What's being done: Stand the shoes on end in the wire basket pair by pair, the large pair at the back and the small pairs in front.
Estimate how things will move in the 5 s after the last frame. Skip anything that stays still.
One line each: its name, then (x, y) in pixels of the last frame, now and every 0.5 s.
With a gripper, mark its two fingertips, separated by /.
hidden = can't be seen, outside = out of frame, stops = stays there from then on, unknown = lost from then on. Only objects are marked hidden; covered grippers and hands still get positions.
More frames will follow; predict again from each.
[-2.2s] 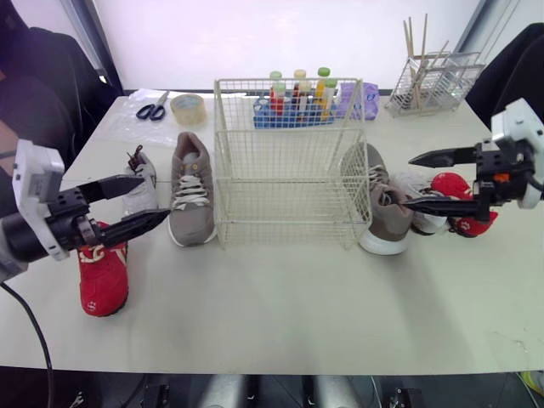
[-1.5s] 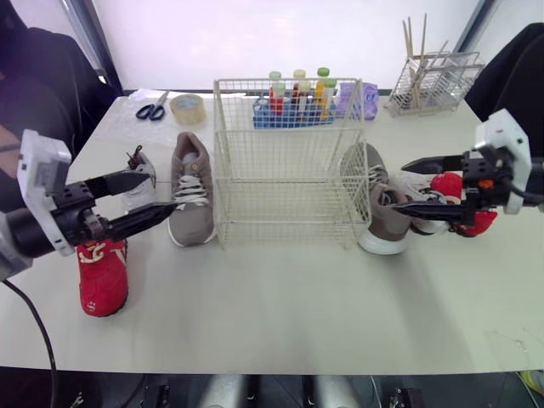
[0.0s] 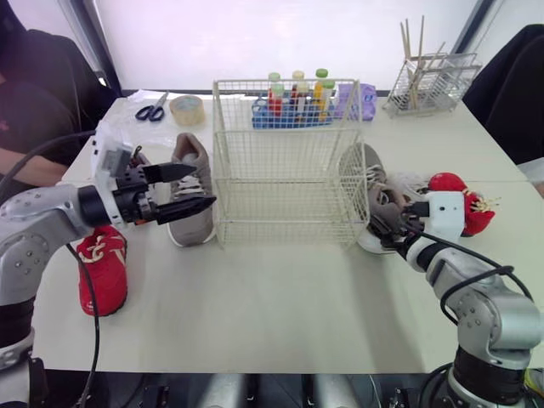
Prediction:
large grey sneaker: (375, 198) (391, 124) (406, 49) (302, 49) (248, 85) (246, 102) (262, 70) (267, 52) (266, 56) (264, 65) (292, 33)
left gripper: (197, 168)/(217, 198) (199, 151)/(220, 181) (201, 134)/(223, 163) (148, 90)/(162, 100) (163, 107)/(173, 110) (177, 110)/(187, 114) (187, 101)/(195, 101) (201, 88)/(208, 86) (205, 95)/(211, 93) (206, 107)/(212, 105) (193, 149)/(216, 159)
right gripper: (387, 207)/(371, 216) (415, 136)/(404, 143) (444, 65)/(437, 70) (381, 31)/(372, 56) (326, 65)/(327, 87) (316, 80)/(320, 99) (389, 62)/(385, 82) (343, 53)/(336, 60) (318, 40)/(311, 43) (306, 25)/(299, 27) (333, 1)/(327, 3)

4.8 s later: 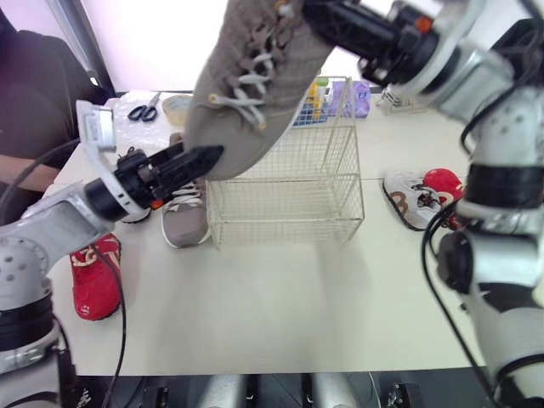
large grey sneaker: (268, 59) (317, 28) (326, 52) (317, 77) (320, 88) (324, 96) (330, 102) (337, 102) stops
large grey sneaker: (186, 191) (183, 192) (183, 192) (187, 191) (186, 192) (186, 192) (187, 191) (191, 189) (189, 189) (169, 174) (200, 113)
left gripper: (197, 141)/(224, 149) (189, 154)/(212, 167) (187, 154)/(212, 168) (186, 152)/(213, 165) (165, 141)/(196, 154) (142, 129)/(176, 140) (131, 125)/(163, 132) (156, 139)/(171, 135) (173, 165)/(185, 160) (154, 145)/(163, 145) (172, 87)/(182, 87)
right gripper: (308, 3)/(302, 8) (347, 1)/(340, 8) (340, 18)/(333, 38) (331, 52)/(323, 82) (344, 39)/(336, 82) (361, 19)/(354, 74) (356, 21)/(353, 88) (293, 83)/(303, 160) (285, 88)/(294, 168) (288, 84)/(295, 162) (290, 82)/(294, 160)

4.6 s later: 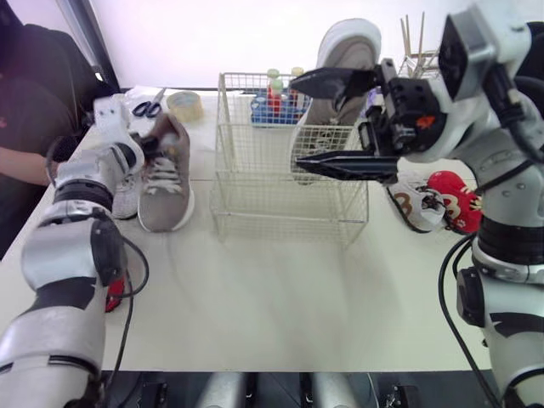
large grey sneaker: (336, 100) (338, 100) (340, 100) (344, 104) (350, 109) (355, 115) (353, 112) stops
large grey sneaker: (166, 173) (205, 104) (245, 35) (254, 29) (257, 39) (259, 49) (281, 64) (288, 81) (284, 92) (281, 99) (279, 105)
small white sneaker: (416, 201) (418, 201) (419, 201) (422, 205) (426, 210) (429, 215) (429, 213) stops
small white sneaker: (130, 185) (132, 184) (133, 183) (140, 183) (148, 184) (156, 185) (152, 185) stops
white wire basket: (292, 162) (293, 162) (295, 162) (299, 165) (304, 169) (309, 173) (308, 170) stops
left gripper: (151, 143)/(160, 143) (175, 78)/(185, 78) (199, 13)/(210, 13) (205, 0)/(217, 0) (206, 0)/(220, 0) (207, 0)/(223, 0) (248, 17)/(259, 23) (245, 43)/(277, 56) (215, 70)/(259, 85) (196, 99)/(233, 112) (183, 124)/(215, 138)
right gripper: (288, 83)/(295, 161) (290, 82)/(293, 160) (292, 81)/(292, 159) (295, 80)/(293, 158) (299, 79)/(295, 157) (303, 77)/(298, 156) (301, 75)/(296, 155) (301, 72)/(294, 153) (327, 76)/(313, 145) (370, 84)/(343, 133) (406, 99)/(371, 130)

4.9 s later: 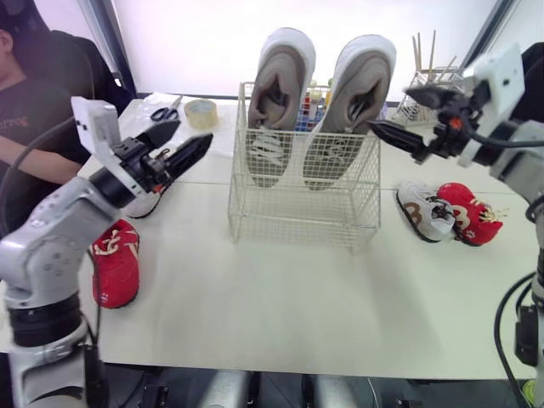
large grey sneaker: (350, 111) (349, 111) (348, 110) (346, 109) (345, 105) (339, 102) stops
large grey sneaker: (279, 105) (278, 105) (276, 105) (275, 105) (272, 102) (264, 99) stops
small white sneaker: (426, 212) (424, 211) (423, 210) (424, 198) (435, 141) (422, 27) (331, 65) (259, 125) (258, 120) (253, 81) (263, 83)
small white sneaker: (150, 186) (149, 186) (148, 187) (147, 187) (144, 188) (135, 189) stops
white wire basket: (306, 170) (305, 169) (304, 169) (302, 168) (301, 167) (295, 165) (291, 164) stops
left gripper: (180, 122)/(212, 134) (196, 134)/(225, 153) (212, 146)/(237, 171) (225, 154)/(247, 183) (223, 141)/(246, 169) (218, 119)/(234, 136) (212, 111)/(224, 119) (213, 113)/(223, 116) (216, 117)/(225, 118) (210, 92)/(217, 90) (220, 103)/(227, 101)
right gripper: (405, 91)/(368, 123) (413, 132)/(383, 158) (421, 174)/(398, 192) (430, 197)/(414, 210) (441, 150)/(432, 159) (425, 28)/(413, 31) (358, 51)/(353, 63) (305, 91)/(306, 121) (317, 73)/(314, 128) (344, 106)/(337, 108) (308, 60)/(302, 61)

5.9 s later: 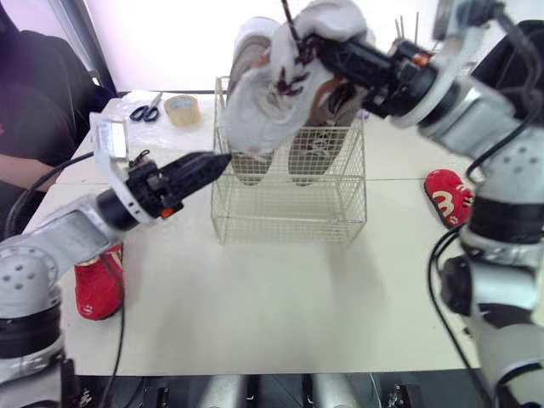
large grey sneaker: (259, 99) (259, 99) (259, 99) (261, 99) (262, 99) (265, 99) (272, 99) stops
small white sneaker: (291, 78) (310, 111) (329, 145) (329, 157) (326, 161) (328, 162) stops
small white sneaker: (131, 191) (131, 191) (131, 191) (131, 191) (130, 192) (132, 190) (137, 187) (136, 188) (132, 188) (127, 175) (144, 67)
left gripper: (214, 153)/(232, 156) (206, 158)/(227, 166) (199, 163)/(222, 176) (201, 166)/(225, 182) (198, 165)/(223, 181) (150, 152)/(169, 159) (100, 145)/(107, 141) (117, 164)/(123, 158) (127, 180)/(132, 175) (124, 173)/(128, 168) (123, 37)/(133, 36)
right gripper: (323, 43)/(316, 49) (332, 76)/(329, 91) (340, 109)/(342, 132) (355, 96)/(355, 136) (379, 78)/(374, 128) (370, 87)/(365, 138) (327, 108)/(328, 163) (329, 104)/(329, 161) (330, 102)/(330, 160) (326, 101)/(328, 162) (316, 103)/(320, 153)

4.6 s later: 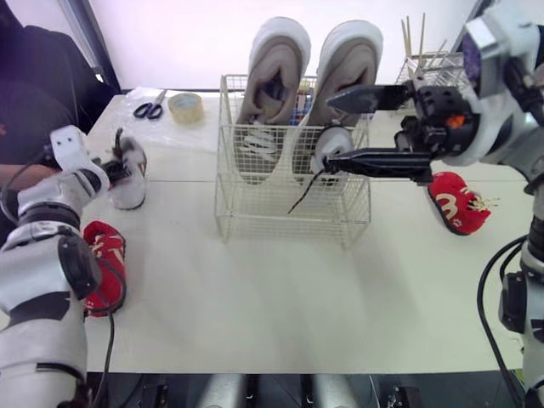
large grey sneaker: (338, 102) (336, 102) (342, 104) (342, 104) (344, 105) (351, 105) (333, 112) (316, 119) (327, 122) (335, 121) (334, 121)
large grey sneaker: (271, 99) (269, 99) (276, 100) (276, 100) (280, 101) (288, 101) (268, 110) (248, 118) (259, 118) (269, 116) (267, 115)
small white sneaker: (332, 163) (330, 163) (335, 164) (335, 164) (338, 165) (343, 166) (326, 172) (310, 179) (314, 186) (320, 187) (319, 187)
small white sneaker: (127, 172) (149, 41) (180, 15) (239, 47) (281, 91) (275, 123) (264, 147) (253, 171) (244, 168) (251, 170) (247, 172)
white wire basket: (293, 163) (292, 163) (297, 164) (297, 164) (299, 164) (305, 165) (288, 173) (271, 181) (278, 185) (284, 185) (282, 184)
left gripper: (123, 171)/(128, 166) (123, 3)/(134, 3) (140, 0)/(156, 0) (205, 22)/(218, 25) (252, 85)/(264, 90) (252, 126)/(261, 129) (233, 140)/(258, 151) (215, 154)/(256, 172) (194, 142)/(237, 167) (206, 143)/(245, 168) (201, 150)/(241, 161)
right gripper: (325, 101)/(327, 162) (314, 103)/(319, 151) (321, 100)/(324, 149) (341, 99)/(337, 149) (344, 102)/(339, 154) (350, 99)/(344, 152) (349, 98)/(343, 151) (348, 96)/(341, 149) (338, 100)/(332, 152) (338, 99)/(330, 150) (336, 99)/(328, 150)

